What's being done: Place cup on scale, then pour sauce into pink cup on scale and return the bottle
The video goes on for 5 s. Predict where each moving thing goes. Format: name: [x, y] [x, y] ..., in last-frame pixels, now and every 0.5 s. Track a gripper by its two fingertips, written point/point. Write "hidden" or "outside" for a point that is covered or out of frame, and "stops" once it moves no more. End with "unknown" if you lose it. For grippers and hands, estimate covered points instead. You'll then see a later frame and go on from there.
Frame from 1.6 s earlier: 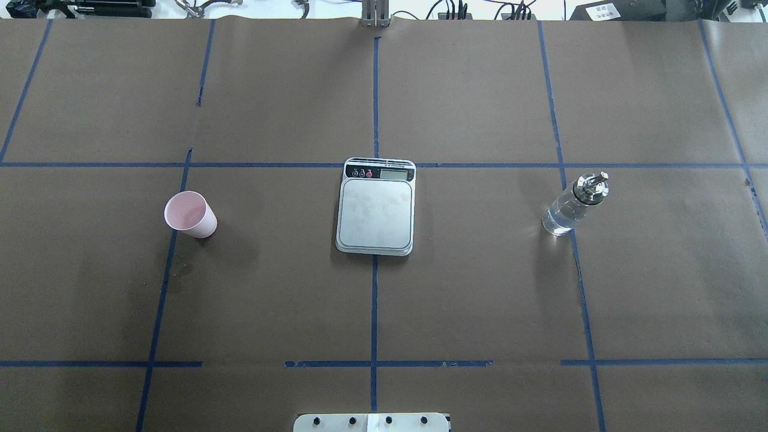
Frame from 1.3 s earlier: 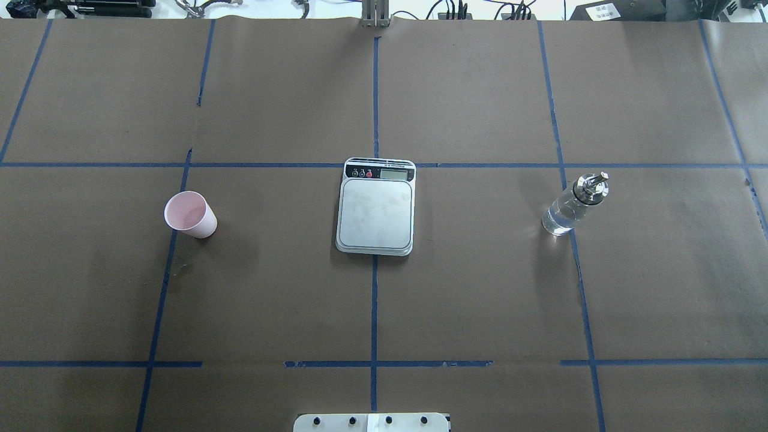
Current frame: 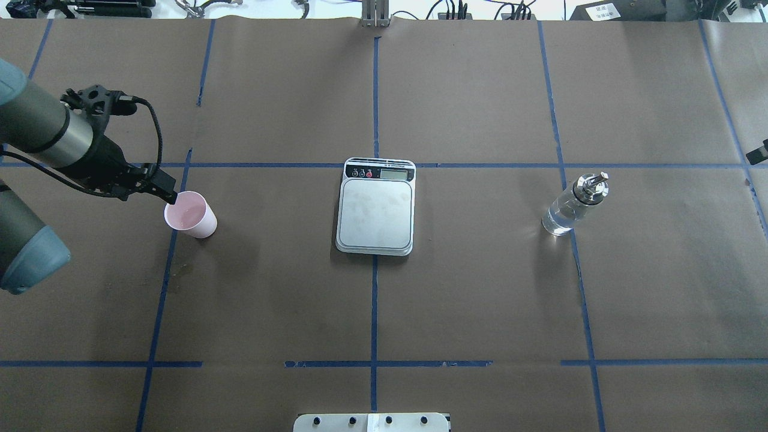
pink cup: [191, 215] [191, 215] [191, 215] [191, 214] [240, 199] [296, 183] [359, 188] [369, 191] [373, 196] stops
robot's left gripper: [128, 197]/[172, 201] [140, 203]/[182, 207] [146, 205]/[183, 208] [166, 211]/[176, 212] [188, 208]/[189, 208] [270, 187]/[271, 186] [338, 192]/[339, 191] [348, 195]/[350, 195] [353, 199]/[354, 198] [353, 199]/[355, 199] [345, 199]/[366, 196]
robot's right gripper: [750, 159]/outside [746, 161]/outside [744, 160]/outside [741, 162]/outside [736, 165]/[767, 156] [723, 169]/[752, 157] [719, 169]/[747, 156] stops

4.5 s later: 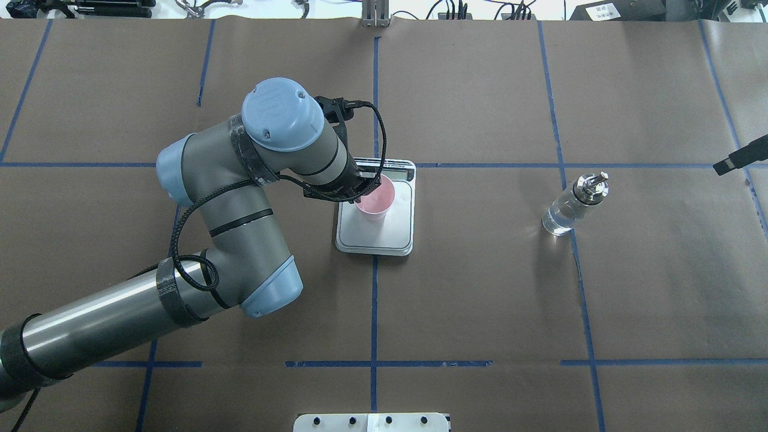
robot's left gripper: [353, 199]/[355, 199] [345, 198]/[367, 195] [329, 179]/[352, 175] [312, 165]/[336, 160] [309, 163]/[334, 157] [306, 162]/[331, 157] [300, 161]/[325, 156] [298, 161]/[323, 156] [296, 162]/[320, 157] stops
robot's right gripper: [717, 170]/[746, 158] [716, 168]/[745, 156] [696, 163]/[726, 150] [651, 174]/[682, 162] [623, 216]/[652, 202] [563, 254]/[597, 238] [549, 257]/[591, 243] [567, 236]/[612, 229] [560, 230]/[605, 224] [558, 223]/[603, 218] [556, 213]/[601, 209]

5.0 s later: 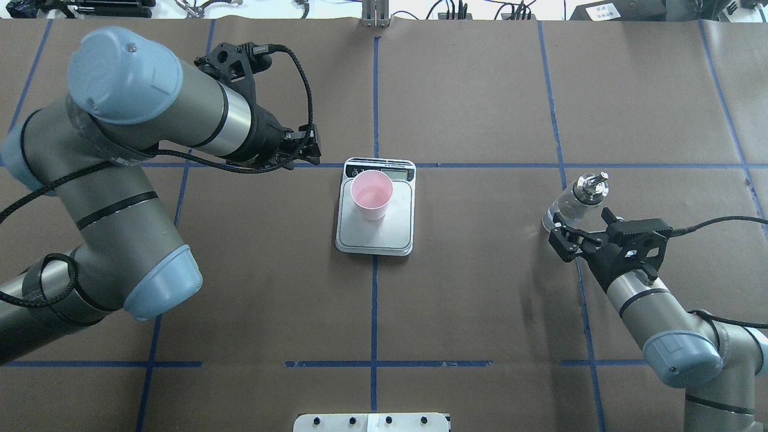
clear bottle with metal spout: [575, 204] [575, 204] [575, 204] [575, 204] [574, 200] [572, 193] [570, 184] [566, 169] [505, 150] [469, 141] [449, 141]
robot's left gripper: [292, 164]/[317, 159] [292, 164]/[317, 159] [291, 164]/[315, 159] [288, 166]/[312, 161] [288, 166]/[312, 161] [288, 166]/[312, 161] [288, 166]/[312, 161] [285, 159]/[309, 155] [260, 140]/[283, 137] [226, 127]/[249, 125] [205, 124]/[228, 124]
robot's right gripper: [556, 213]/[601, 209] [553, 208]/[597, 204] [547, 203]/[592, 199] [547, 199]/[591, 195] [542, 194]/[584, 191] [543, 189]/[580, 187] [549, 178]/[581, 173] [534, 157]/[568, 149] [486, 151]/[517, 135] [453, 139]/[481, 119] [436, 141]/[459, 116]

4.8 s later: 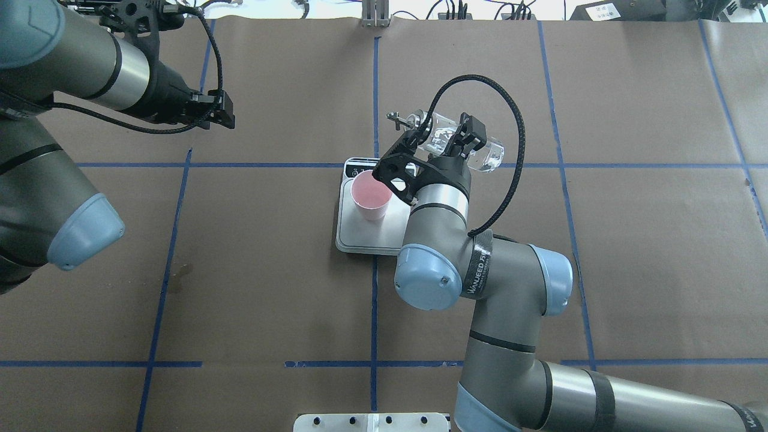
clear bottle with metal spout: [452, 139] [444, 145] [448, 152] [448, 156] [449, 159] [448, 160] [448, 157] [450, 152] [459, 154] [488, 156] [517, 157]
robot's right gripper: [441, 138]/[465, 114] [434, 146]/[453, 121] [442, 152]/[455, 125] [446, 156]/[450, 128] [450, 158]/[447, 131] [450, 157]/[445, 131] [451, 155]/[444, 129] [449, 149]/[446, 122] [455, 154]/[464, 125] [463, 163]/[484, 137] [495, 160]/[525, 140]

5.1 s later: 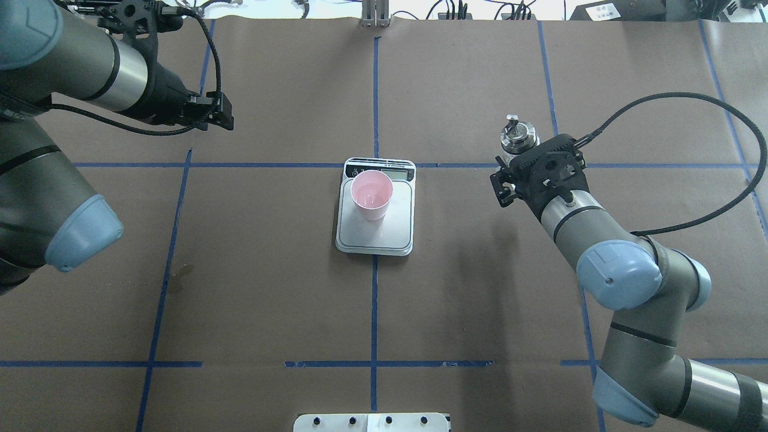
clear bottle with metal spout: [522, 156] [544, 160] [563, 162] [574, 163] [579, 168] [578, 175] [579, 182] [582, 191] [581, 199] [579, 203] [577, 205]
robot's right gripper: [499, 157]/[531, 140] [524, 156]/[557, 146] [541, 155]/[573, 150] [550, 151]/[582, 149] [559, 156]/[590, 154] [556, 163]/[587, 160] [555, 171]/[586, 167] [560, 180]/[591, 176] [557, 187]/[588, 184] [554, 191]/[586, 187] [547, 198]/[592, 192]

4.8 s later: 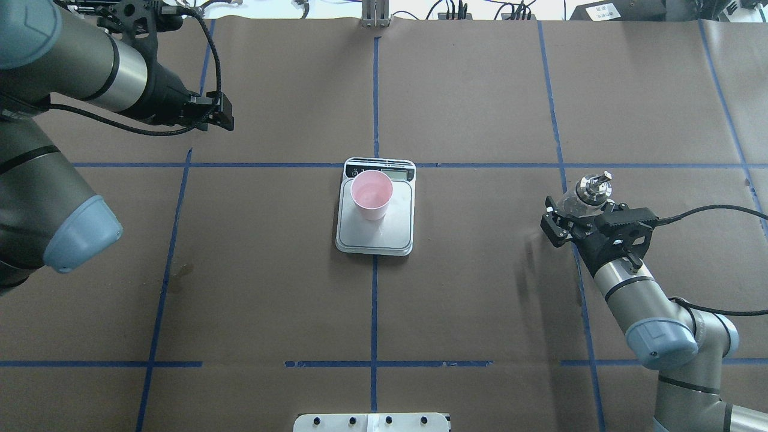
robot's left gripper: [207, 125]/[232, 125] [208, 125]/[232, 125] [207, 125]/[232, 124] [207, 124]/[232, 124] [204, 126]/[230, 125] [203, 127]/[229, 127] [202, 125]/[227, 125] [156, 95]/[182, 98] [31, 71]/[57, 79] outside outside
robot's right gripper: [548, 196]/[592, 191] [550, 203]/[594, 197] [555, 215]/[600, 207] [561, 235]/[604, 227] [581, 257]/[623, 247] [606, 263]/[648, 252] [639, 224]/[680, 215] [674, 151]/[718, 141] [724, 129]/outside outside outside

